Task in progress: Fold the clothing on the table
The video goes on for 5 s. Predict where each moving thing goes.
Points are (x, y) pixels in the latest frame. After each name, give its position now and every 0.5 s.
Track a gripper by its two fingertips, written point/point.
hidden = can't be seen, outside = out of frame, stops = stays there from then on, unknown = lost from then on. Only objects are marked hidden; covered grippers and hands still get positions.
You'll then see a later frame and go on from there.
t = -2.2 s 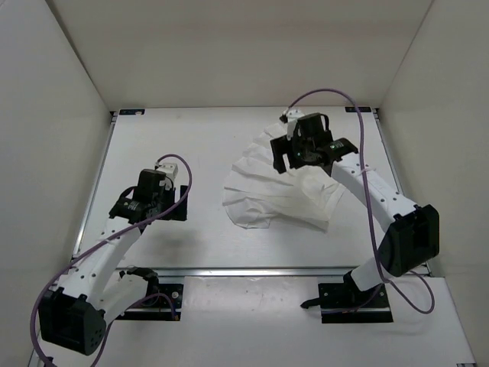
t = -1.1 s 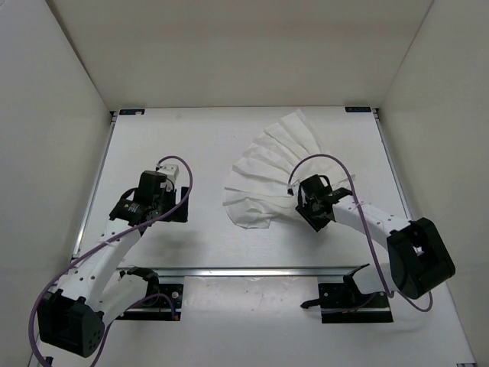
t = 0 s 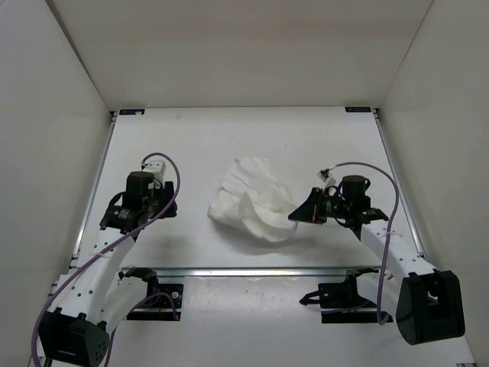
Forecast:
white pleated skirt: (253, 200) (253, 207) (254, 208) (259, 199) (257, 185) (250, 159) (248, 127) (251, 171) (251, 171) (253, 172) (256, 175)
robot's left gripper: (161, 207)/(178, 207) (214, 239)/(220, 237) (219, 255)/(230, 250) (238, 243)/(238, 243) (211, 143)/(211, 143) (200, 111)/(200, 111) (202, 148)/(204, 148) (192, 217)/(208, 214) (194, 214)/(211, 213) (200, 209)/(216, 208) (210, 206)/(210, 206)
robot's right gripper: (289, 216)/(290, 216) (292, 229)/(292, 229) (291, 227)/(291, 227) (291, 224)/(291, 224) (306, 162)/(306, 162) (288, 122)/(288, 122) (290, 153)/(291, 153) (286, 205)/(296, 206) (293, 211)/(305, 208) (288, 212)/(297, 212) (295, 211)/(295, 211)

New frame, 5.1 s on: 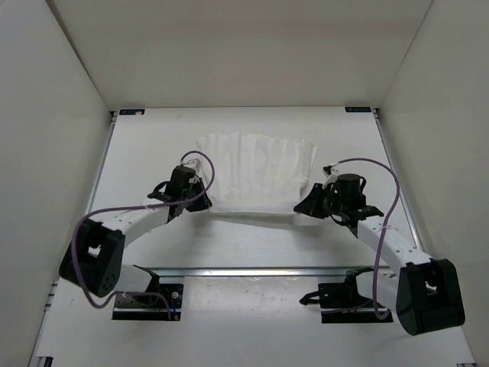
white pleated skirt: (257, 176) (261, 180) (262, 180) (261, 183) (252, 199) (246, 207) (250, 192) (255, 177) (259, 183) (264, 192) (265, 193)
robot's left gripper: (209, 203)/(210, 203) (197, 216)/(212, 214) (212, 215)/(226, 213) (220, 214)/(220, 214) (207, 221)/(207, 221) (196, 213)/(196, 213) (205, 189)/(205, 189) (205, 176)/(205, 176) (202, 186)/(202, 186) (202, 184)/(211, 176) (200, 179)/(213, 169)
robot's right gripper: (296, 209)/(296, 209) (302, 216)/(302, 216) (301, 217)/(301, 217) (301, 219)/(301, 219) (301, 231)/(301, 231) (298, 232)/(298, 232) (303, 197)/(304, 197) (307, 177)/(307, 177) (311, 191)/(311, 191) (302, 177)/(303, 178) (314, 167)/(328, 174)

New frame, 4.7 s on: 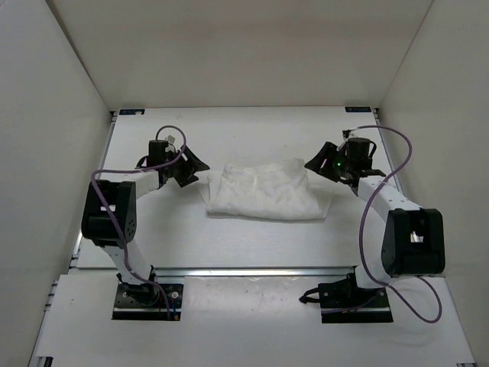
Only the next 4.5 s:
white pleated skirt: (265, 193) (265, 193) (265, 193) (266, 190) (268, 183) (256, 184) (250, 186) (246, 185) (243, 185) (241, 184)
robot's left gripper: (198, 177)/(209, 166) (200, 193)/(214, 184) (205, 207)/(219, 200) (216, 205)/(216, 204) (231, 201)/(231, 201) (232, 200)/(232, 200) (223, 201)/(232, 196) (197, 206)/(209, 198) (182, 203)/(194, 194) (185, 201)/(202, 191)
robot's right gripper: (306, 166)/(315, 170) (316, 183)/(333, 194) (309, 202)/(325, 215) (312, 207)/(312, 207) (298, 165)/(298, 165) (238, 186)/(238, 186) (226, 192)/(232, 189) (242, 162)/(243, 162) (230, 197)/(230, 197) (252, 155)/(252, 155)

